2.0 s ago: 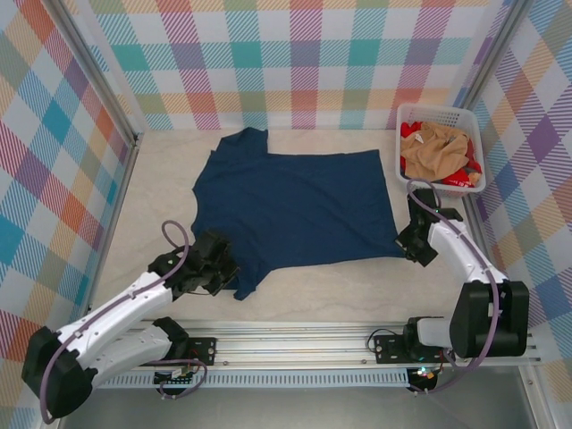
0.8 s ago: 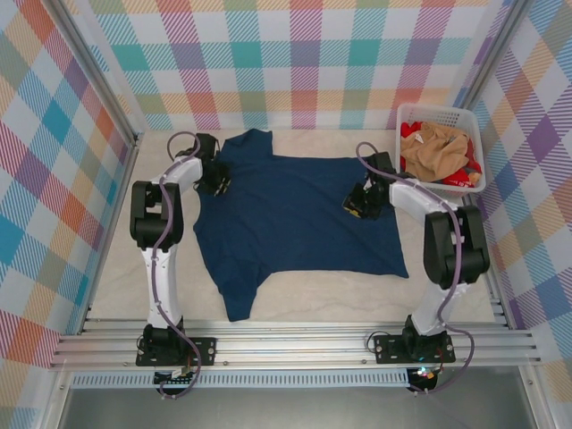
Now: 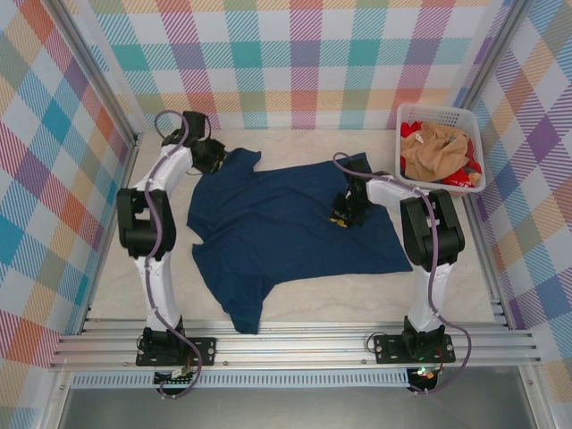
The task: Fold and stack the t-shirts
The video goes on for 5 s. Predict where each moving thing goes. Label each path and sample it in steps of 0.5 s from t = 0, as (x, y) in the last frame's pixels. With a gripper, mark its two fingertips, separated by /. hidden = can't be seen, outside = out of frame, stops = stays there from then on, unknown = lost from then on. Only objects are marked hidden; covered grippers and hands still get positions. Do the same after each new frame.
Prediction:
robot's left gripper: (220, 163)/(222, 158) (231, 159)/(233, 155) (214, 142)/(215, 139) (224, 151)/(225, 147) (225, 181)/(227, 179) (208, 153)/(215, 145) (219, 180)/(230, 178) (209, 184)/(218, 184) (204, 181)/(206, 181) (176, 173)/(188, 172) (198, 181)/(209, 175)
robot's right gripper: (334, 221)/(339, 223) (337, 223)/(341, 225) (337, 224)/(341, 226) (339, 226)/(343, 228) (343, 228)/(348, 230) (344, 229)/(349, 231) stops

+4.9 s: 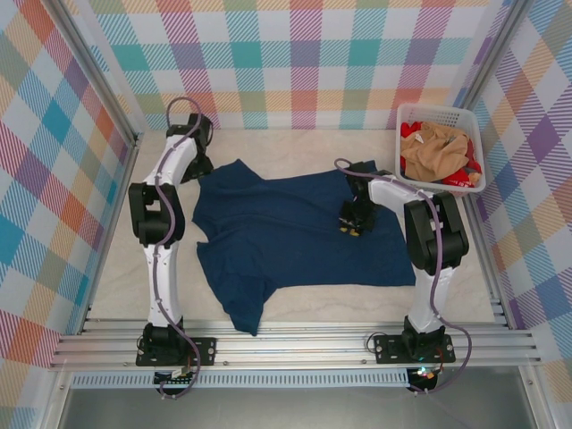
navy blue t-shirt: (293, 237) (294, 236) (295, 233) (294, 229) (288, 227) (276, 221) (272, 212) (272, 207) stops
robot's left gripper: (186, 180)/(198, 176) (224, 176)/(229, 171) (245, 161)/(246, 158) (249, 145)/(254, 133) (228, 176)/(232, 168) (207, 200)/(211, 193) (205, 175)/(212, 164) (189, 195)/(199, 186) (197, 294)/(209, 285) (200, 305)/(212, 295) (204, 290)/(204, 290)
robot's right gripper: (346, 230)/(351, 232) (343, 200)/(351, 203) (343, 206)/(351, 210) (345, 205)/(353, 209) (346, 188)/(353, 193) (342, 186)/(349, 191) (341, 177)/(348, 182) (345, 169)/(353, 174) (344, 240)/(353, 246) (352, 248)/(361, 255) (359, 251)/(368, 257)

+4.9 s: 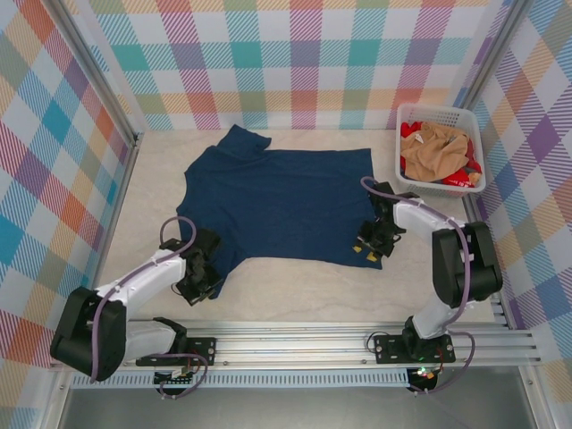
robot's left gripper: (206, 295)/(207, 294) (192, 270)/(193, 270) (179, 262)/(188, 256) (206, 278)/(212, 275) (216, 280)/(220, 279) (238, 291)/(242, 288) (256, 291)/(266, 282) (216, 298)/(224, 293) (196, 311)/(208, 305) (206, 306)/(214, 301) (207, 304)/(215, 301)
robot's right gripper: (359, 251)/(367, 256) (360, 250)/(369, 255) (360, 250)/(369, 255) (361, 239)/(370, 244) (362, 233)/(371, 238) (362, 234)/(371, 238) (364, 236)/(373, 241) (364, 241)/(373, 246) (359, 242)/(368, 247) stops

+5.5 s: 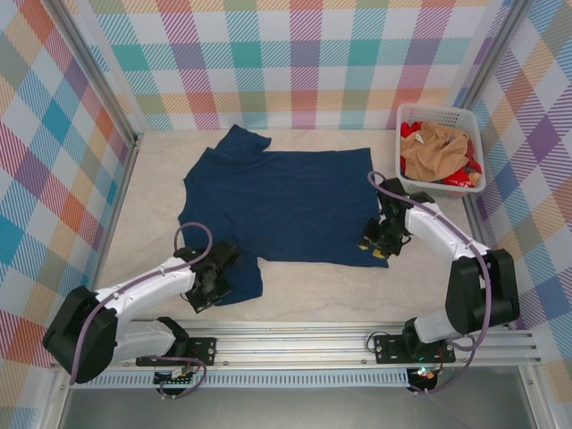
navy blue t-shirt: (274, 211) (274, 211) (274, 211) (275, 212) (277, 209) (278, 200) (278, 194) (278, 191) stops
robot's left gripper: (211, 300)/(211, 300) (208, 300)/(208, 300) (206, 301)/(207, 301) (208, 303)/(209, 303) (214, 259)/(214, 259) (209, 207)/(209, 207) (206, 184)/(206, 184) (203, 173)/(203, 173) (202, 170)/(202, 170) (193, 168)/(203, 163) (178, 218)/(187, 210)
robot's right gripper: (364, 247)/(374, 253) (383, 259)/(392, 267) (381, 263)/(387, 271) (386, 267)/(386, 267) (387, 259)/(387, 259) (384, 229)/(384, 229) (384, 221)/(384, 221) (383, 211)/(383, 211) (382, 202)/(382, 202) (377, 196)/(384, 201) (369, 212)/(377, 217)

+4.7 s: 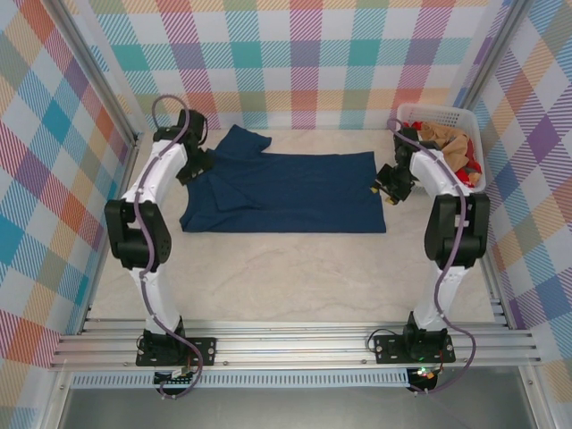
navy blue t-shirt: (278, 189) (278, 189) (278, 189) (277, 189) (277, 189) (275, 196) (272, 229) stops
robot's left gripper: (187, 178)/(201, 170) (180, 232)/(189, 224) (185, 226)/(187, 225) (172, 224)/(177, 220) (197, 215)/(200, 212) (195, 232)/(197, 230) (181, 277)/(187, 271) (203, 260)/(212, 249) (211, 256)/(212, 255) (228, 229)/(228, 228) (248, 223)/(249, 223)
robot's right gripper: (375, 192)/(386, 199) (367, 225)/(373, 230) (369, 225)/(374, 228) (371, 226)/(377, 229) (368, 215)/(374, 218) (363, 232)/(369, 236) (368, 275)/(375, 279) (341, 228)/(352, 237) (338, 226)/(348, 234) stops

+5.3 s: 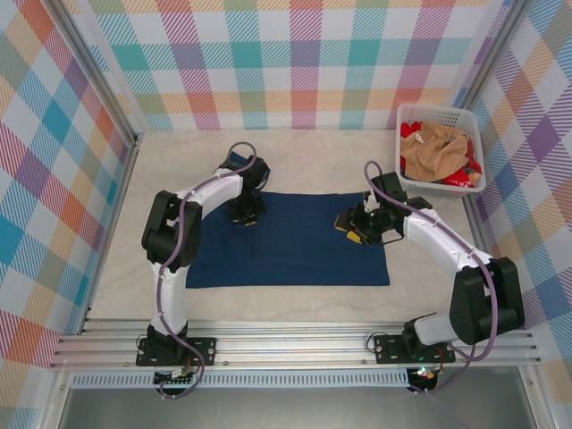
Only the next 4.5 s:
navy blue t-shirt: (272, 233) (272, 233) (272, 233) (278, 245) stops
robot's left gripper: (250, 223)/(251, 223) (228, 221)/(238, 216) (209, 255)/(213, 251) (218, 266)/(223, 262) (210, 229)/(223, 220) (223, 183)/(233, 174) (222, 178)/(232, 169) (219, 181)/(230, 172) (214, 189)/(225, 180) (210, 186)/(222, 177)
robot's right gripper: (337, 227)/(347, 235) (343, 231)/(352, 239) (356, 254)/(363, 259) (370, 269)/(377, 274) (378, 227)/(388, 235) (384, 199)/(391, 207) (381, 192)/(388, 199) (383, 200)/(392, 208) (393, 200)/(402, 209) (378, 211)/(387, 222)

